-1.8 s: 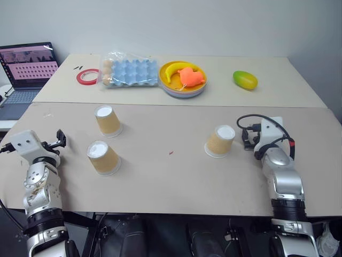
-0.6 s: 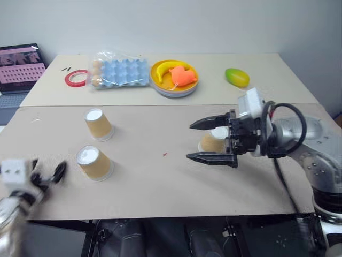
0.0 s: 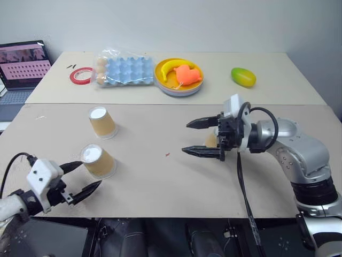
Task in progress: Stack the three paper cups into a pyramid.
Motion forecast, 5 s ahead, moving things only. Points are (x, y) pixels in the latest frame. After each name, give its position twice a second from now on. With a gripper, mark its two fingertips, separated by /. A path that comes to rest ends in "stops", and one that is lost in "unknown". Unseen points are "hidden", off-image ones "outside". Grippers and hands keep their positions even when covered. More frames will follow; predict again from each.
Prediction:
brown paper cup: (99, 162) (99, 162) (111, 153) (146, 141) (173, 145) stops
brown paper cup: (102, 123) (102, 123) (105, 122) (108, 122) (105, 123) (106, 122) (110, 119) (114, 117) (118, 116) (121, 114) (138, 139)
left gripper: (102, 181)/(83, 162) (113, 171)/(93, 153) (129, 155)/(108, 138) (161, 142)/(142, 128) (186, 140)/(172, 123) (179, 124)/(165, 102) (158, 118)/(140, 104) (136, 112)/(115, 107) (128, 103)/(105, 103) (126, 100)/(108, 101) (148, 132)/(137, 121)
right gripper: (182, 149)/(186, 126) (185, 147)/(191, 124) (188, 143)/(196, 121) (190, 139)/(201, 118) (192, 137)/(204, 117) (192, 135)/(203, 115) (191, 136)/(202, 116) (191, 137)/(201, 117) (190, 138)/(201, 119) (191, 137)/(203, 118) (193, 137)/(205, 118)

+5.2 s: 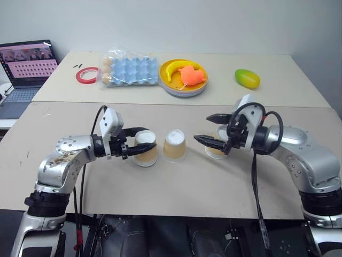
brown paper cup: (175, 146) (178, 145) (182, 145) (182, 145) (182, 145) (179, 145) (179, 145) (176, 145) stops
brown paper cup: (145, 148) (154, 146) (158, 143) (155, 142) (155, 142) (153, 142) (153, 142) (151, 143) stops
brown paper cup: (221, 142) (223, 143) (225, 143) (223, 143) (223, 143) (221, 140) (220, 140) (216, 119) (183, 110) (167, 125) (166, 122)
left gripper: (157, 145)/(149, 130) (165, 142)/(159, 127) (170, 140)/(164, 125) (172, 149)/(159, 134) (164, 131)/(154, 108) (151, 123)/(138, 99) (149, 127)/(136, 102) (147, 133)/(134, 110) (147, 144)/(134, 120) (147, 146)/(133, 122) (141, 146)/(127, 124)
right gripper: (193, 137)/(206, 118) (197, 136)/(211, 118) (199, 134)/(213, 116) (199, 135)/(213, 117) (208, 138)/(222, 121) (217, 142)/(231, 126) (210, 138)/(222, 124) (207, 117)/(220, 102) (174, 111)/(182, 88) (159, 127)/(164, 103) (164, 121)/(171, 101)

